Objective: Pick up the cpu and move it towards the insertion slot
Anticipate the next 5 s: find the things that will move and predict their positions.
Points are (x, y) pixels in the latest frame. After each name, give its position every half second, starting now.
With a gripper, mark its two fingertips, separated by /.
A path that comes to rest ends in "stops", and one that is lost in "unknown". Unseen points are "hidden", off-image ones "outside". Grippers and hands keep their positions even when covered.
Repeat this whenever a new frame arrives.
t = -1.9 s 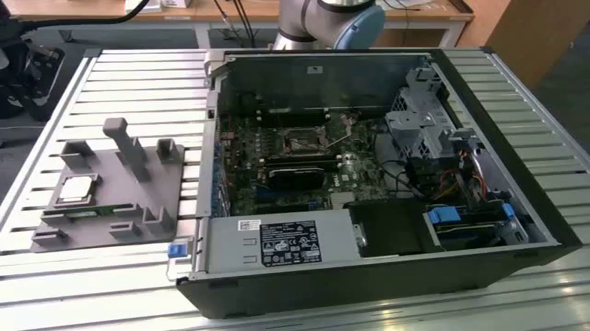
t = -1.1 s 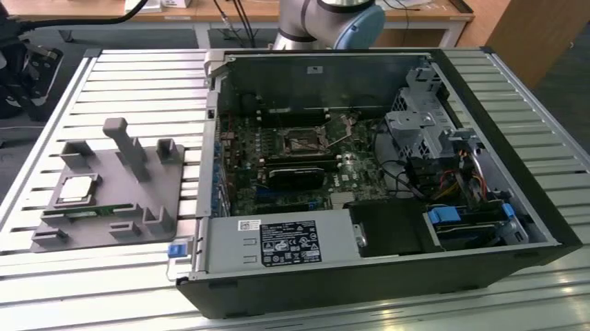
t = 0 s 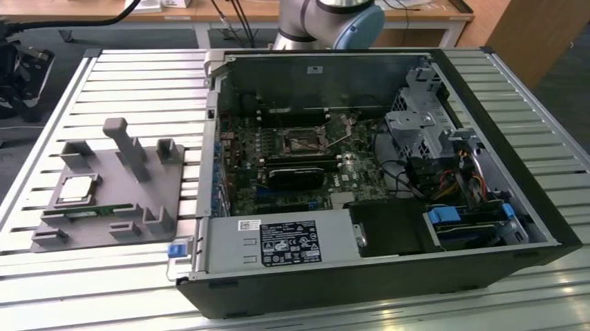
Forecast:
gripper: (38, 118)/(37, 118) (35, 120)/(35, 120) (33, 124)/(33, 124) (31, 128)/(30, 128) (31, 133)/(30, 133) (39, 137)/(26, 138) (47, 141)/(21, 142) (57, 143)/(15, 146) (62, 147)/(17, 150) (65, 151)/(21, 154) (68, 155)/(24, 158)

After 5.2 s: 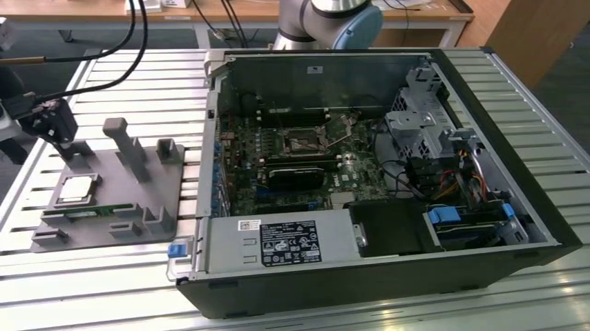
gripper: (69, 156)/(26, 159) (73, 160)/(30, 163) (76, 163)/(33, 166) (78, 166)/(37, 169) (81, 170)/(40, 172) (83, 173)/(43, 176) (86, 176)/(46, 179) (88, 179)/(49, 182) (90, 182)/(51, 184) (93, 184)/(54, 187) (94, 186)/(56, 189)

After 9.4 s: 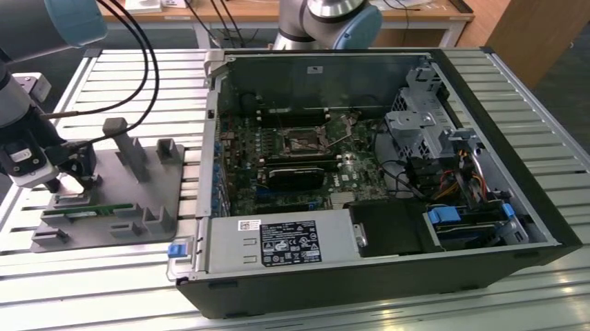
silver square CPU: (71, 185) (70, 184) (69, 183) (68, 182) (66, 181) (65, 181) (65, 180) (64, 180) stops
gripper: (88, 186)/(60, 188) (88, 186)/(60, 188) (86, 184)/(58, 187) (85, 183)/(57, 185) (84, 182)/(56, 184) (84, 181)/(55, 184) (83, 181)/(55, 183) (82, 180)/(54, 182) stops

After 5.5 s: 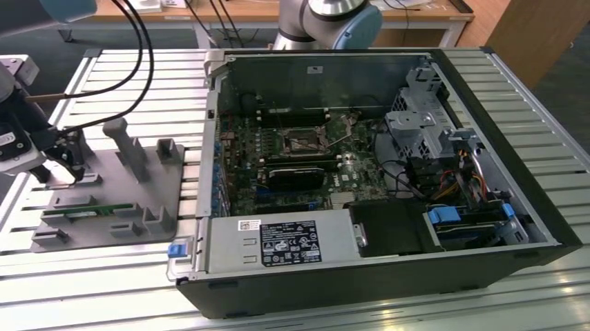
silver square CPU: (60, 176) (59, 175) (58, 174) (57, 173) (56, 172) (55, 171) (54, 169) (52, 168) (49, 165) (46, 162) (44, 159)
gripper: (80, 176)/(50, 179) (79, 176)/(50, 178) (79, 175)/(49, 177) (78, 174)/(48, 176) (77, 173)/(47, 175) (76, 171)/(46, 174) (74, 170)/(44, 172) (73, 168)/(43, 170) (71, 166)/(40, 168) (68, 162)/(37, 164) (65, 159)/(34, 161)

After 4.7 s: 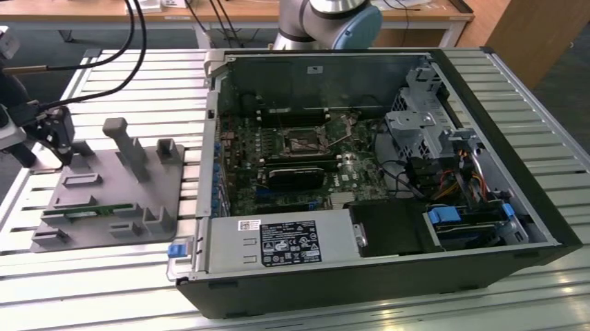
silver square CPU: (45, 161) (43, 158) (41, 156) (39, 154) (37, 151) (35, 148) (32, 145) (29, 142) (24, 136) (19, 130) (14, 124)
gripper: (67, 161)/(36, 163) (65, 158)/(33, 161) (63, 156)/(31, 158) (61, 153)/(28, 155) (59, 151)/(26, 153) (57, 148)/(24, 151) (55, 146)/(21, 148) (52, 142)/(18, 144) (48, 137)/(14, 139) (43, 131)/(8, 133) (38, 124)/(2, 126)

